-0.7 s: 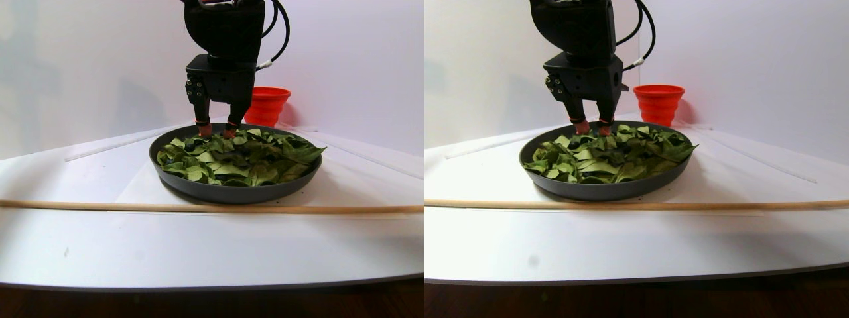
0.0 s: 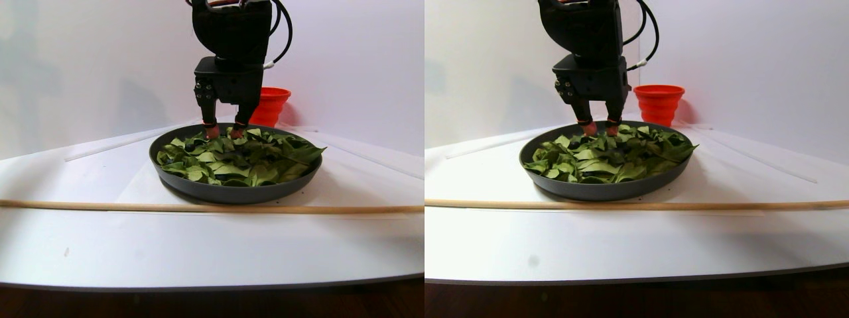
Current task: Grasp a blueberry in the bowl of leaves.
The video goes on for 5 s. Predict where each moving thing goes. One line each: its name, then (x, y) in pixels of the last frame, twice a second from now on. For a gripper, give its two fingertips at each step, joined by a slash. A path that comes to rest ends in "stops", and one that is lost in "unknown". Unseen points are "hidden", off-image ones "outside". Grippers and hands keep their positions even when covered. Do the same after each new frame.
black robot gripper: (214, 139)/(236, 138) (222, 141)/(245, 140) (229, 144)/(253, 143) (234, 149)/(257, 148) (235, 152)/(258, 151) (235, 154)/(259, 152) (237, 154)/(260, 152) (238, 154)/(260, 152) (240, 154)/(259, 152) (241, 154)/(259, 152) (240, 141)/(258, 140)

